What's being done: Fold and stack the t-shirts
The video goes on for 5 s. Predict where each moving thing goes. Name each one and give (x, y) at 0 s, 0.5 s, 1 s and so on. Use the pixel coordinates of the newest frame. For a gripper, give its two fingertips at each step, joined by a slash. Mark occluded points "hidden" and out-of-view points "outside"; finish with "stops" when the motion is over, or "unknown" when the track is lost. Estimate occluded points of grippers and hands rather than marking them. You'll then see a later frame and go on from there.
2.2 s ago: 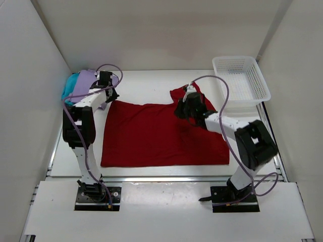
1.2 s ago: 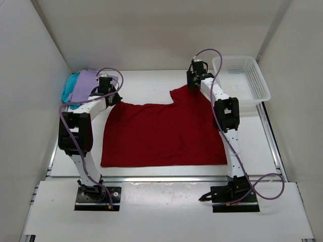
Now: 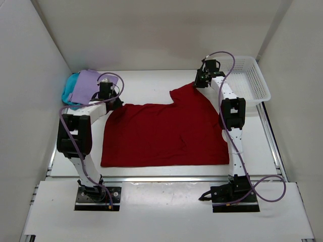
red t-shirt: (167, 131) (167, 130) (166, 132) (166, 136) (165, 140) (165, 141) stops
robot's left gripper: (121, 103)/(121, 103) (116, 97)/(117, 97) (117, 102)/(117, 102) (112, 102)/(113, 102) (103, 110)/(103, 110) (102, 121)/(103, 120) (101, 122)/(104, 120) (132, 126)/(135, 125) (138, 129)/(141, 128) (142, 130)/(145, 129) (142, 129)/(145, 128)
robot's right gripper: (193, 85)/(194, 85) (193, 85)/(193, 85) (197, 102)/(197, 102) (205, 112)/(205, 112) (214, 121)/(214, 121) (213, 132)/(213, 132) (213, 132)/(214, 132) (194, 123)/(197, 123) (188, 126)/(193, 127) (189, 127)/(189, 127) (181, 143)/(181, 143)

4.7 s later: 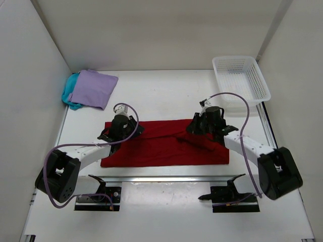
robot's left gripper: (141, 129)/(144, 128) (141, 129)/(144, 128) (147, 127)/(150, 126) (143, 131)/(145, 129) (131, 132)/(133, 130) (151, 128)/(153, 126) (186, 135)/(189, 135) (185, 150)/(188, 151) (185, 156)/(188, 156) (184, 155)/(187, 155) (183, 154)/(186, 154)
robot's right gripper: (186, 129)/(186, 129) (177, 150)/(178, 150) (201, 130)/(201, 130) (214, 129)/(216, 130) (221, 126)/(221, 126) (212, 120)/(212, 120) (209, 140)/(209, 140) (206, 149)/(206, 149) (205, 143)/(205, 143) (206, 139)/(206, 139) (216, 135)/(216, 135)

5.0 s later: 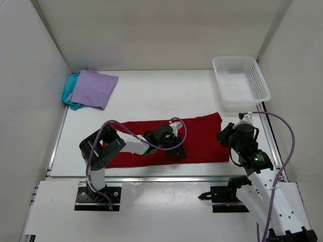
red t-shirt: (167, 141) (167, 141) (159, 131) (151, 120) (146, 113) (146, 113) (151, 115) (166, 120) (172, 122) stops
robot's left gripper: (183, 154)/(186, 154) (176, 143)/(179, 143) (165, 133)/(168, 133) (157, 128)/(161, 127) (146, 131)/(149, 130) (143, 129)/(147, 128) (143, 131)/(147, 130) (145, 144)/(150, 143) (144, 160)/(150, 160) (148, 165)/(152, 165) (150, 165)/(150, 165)
robot's right gripper: (216, 135)/(216, 135) (203, 149)/(203, 149) (191, 130)/(191, 130) (165, 90)/(165, 90) (167, 96)/(170, 95) (152, 136)/(158, 137) (162, 137)/(162, 137) (190, 142)/(195, 143) (195, 163)/(199, 164) (193, 167)/(195, 168) (194, 165)/(194, 165)

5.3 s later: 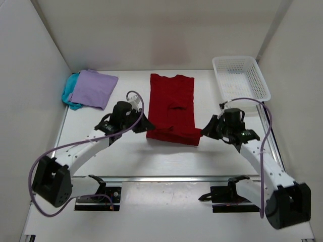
red t-shirt: (173, 110) (173, 106) (172, 105) (172, 106) (172, 107) (172, 107) (172, 108) (170, 115) (167, 122) (167, 113) (167, 109)
robot's left gripper: (154, 127)/(154, 127) (153, 108)/(153, 108) (150, 105)/(153, 103) (160, 112)/(162, 110) (155, 133)/(157, 131) (145, 130)/(151, 127) (147, 135)/(152, 133) (148, 139)/(148, 139) (141, 145)/(141, 145) (142, 100)/(142, 100) (135, 89)/(140, 86)
robot's right gripper: (201, 132)/(201, 132) (198, 109)/(198, 109) (194, 104)/(196, 105) (185, 98)/(185, 98) (185, 133)/(185, 133) (190, 130)/(195, 131) (193, 136)/(197, 137) (193, 139)/(193, 139) (192, 150)/(192, 150) (195, 104)/(195, 104) (186, 85)/(190, 87)

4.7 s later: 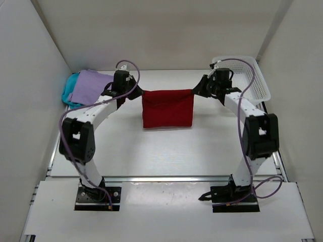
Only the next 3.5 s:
red t-shirt: (168, 108) (166, 109) (165, 110) (164, 111) (156, 108) (131, 101) (106, 94) (93, 90)
robot's left gripper: (143, 92)/(143, 91) (134, 84)/(138, 81) (150, 120)/(154, 118) (140, 117)/(145, 114) (145, 115)/(150, 111) (162, 82)/(163, 82) (81, 93)/(86, 81) (96, 110)/(102, 98)
robot's right gripper: (192, 91)/(192, 91) (186, 85)/(188, 86) (179, 119)/(179, 119) (182, 116)/(185, 117) (178, 109)/(183, 110) (184, 125)/(189, 126) (178, 132)/(182, 133) (167, 145)/(177, 144)

